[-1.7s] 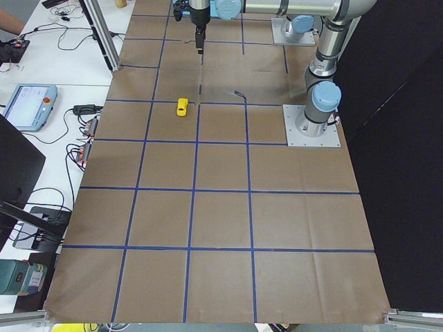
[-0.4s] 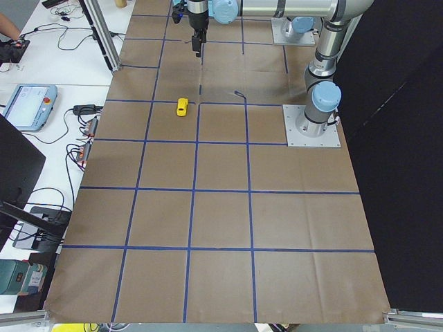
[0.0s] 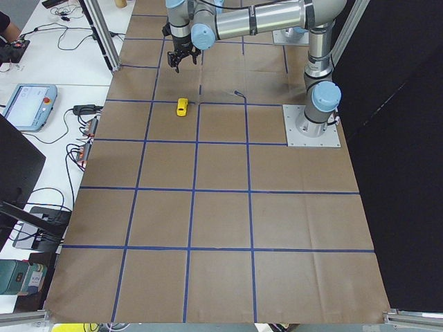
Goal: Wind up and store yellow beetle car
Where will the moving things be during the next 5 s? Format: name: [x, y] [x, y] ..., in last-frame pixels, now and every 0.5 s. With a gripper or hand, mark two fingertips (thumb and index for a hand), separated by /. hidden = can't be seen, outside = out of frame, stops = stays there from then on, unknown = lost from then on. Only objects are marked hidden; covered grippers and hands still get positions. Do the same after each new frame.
robot's left gripper: [179, 72]/[195, 64] [172, 83]/[190, 81] [169, 94]/[186, 95] [170, 101]/[187, 101] [172, 109]/[189, 109] [173, 106]/[189, 107] [175, 106]/[190, 106] [178, 106]/[186, 106] [177, 96]/[185, 96] [178, 97]/[186, 97] [179, 100]/[187, 100]

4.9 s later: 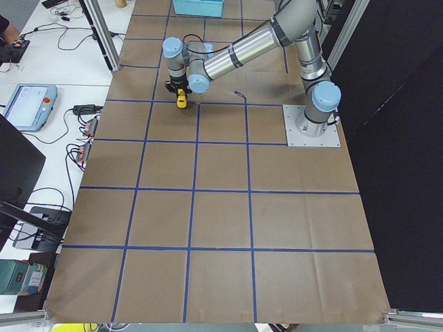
yellow beetle toy car: [181, 99] [181, 101] [181, 103] [181, 104] [181, 105] [180, 106] [180, 108] [180, 110] [179, 112] [179, 114] [179, 116]
robot's left gripper: [179, 100]/[187, 100] [179, 101]/[187, 101] [179, 103]/[186, 103] [178, 105]/[186, 105] [178, 105]/[186, 105] [178, 105]/[186, 105] [177, 107]/[185, 107] [177, 109]/[185, 109] [176, 112]/[184, 112] stops

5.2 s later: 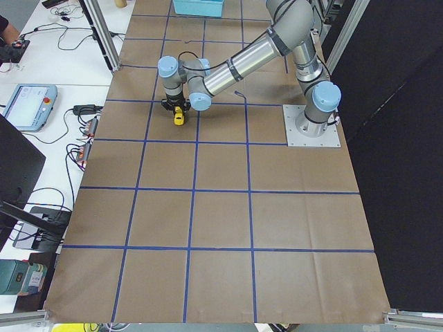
yellow beetle toy car: [179, 116] [178, 118] [178, 121] [178, 123] [178, 124] [178, 125] [178, 127] stops
robot's left gripper: [176, 115]/[184, 115] [176, 117]/[184, 117] [175, 121]/[183, 121] [175, 122]/[183, 122] [175, 123]/[183, 123] [175, 125]/[183, 125] stops

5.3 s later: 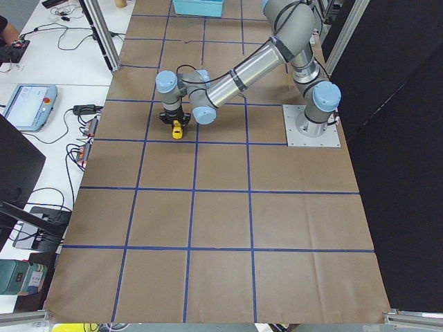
yellow beetle toy car: [177, 130] [177, 131] [179, 118] [186, 68] [189, 40] [188, 31] [188, 22] stops
robot's left gripper: [174, 129]/[183, 129] [175, 131]/[183, 131] [170, 129]/[185, 129] [170, 107]/[189, 103] [183, 82]/[193, 69] [201, 63]/[205, 49] [205, 59]/[208, 45] stops
robot's right gripper: outside outside outside outside outside outside outside outside outside [196, 8]/[184, 3] [194, 17]/[181, 13]

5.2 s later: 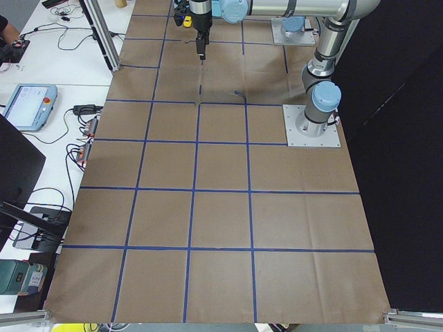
yellow beetle toy car: [188, 21] [188, 21] [187, 15] [185, 6] hidden hidden hidden hidden hidden hidden hidden
human hand: outside outside outside outside outside outside outside outside outside [24, 6]/[27, 8] [48, 3]/[53, 1]
robot's right gripper: [193, 20]/[181, 15] [194, 24]/[182, 21] [191, 24]/[184, 22] [189, 15]/[183, 13] outside outside outside [205, 7]/[199, 6] outside outside outside

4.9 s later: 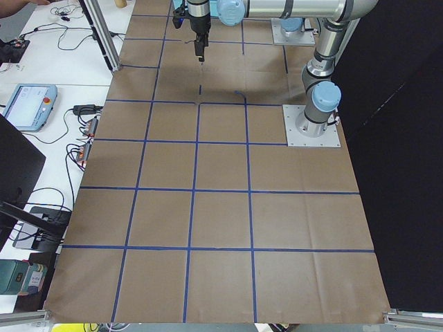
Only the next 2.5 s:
human hand: [48, 3]/[53, 1] outside outside [10, 4]/[14, 6] stops

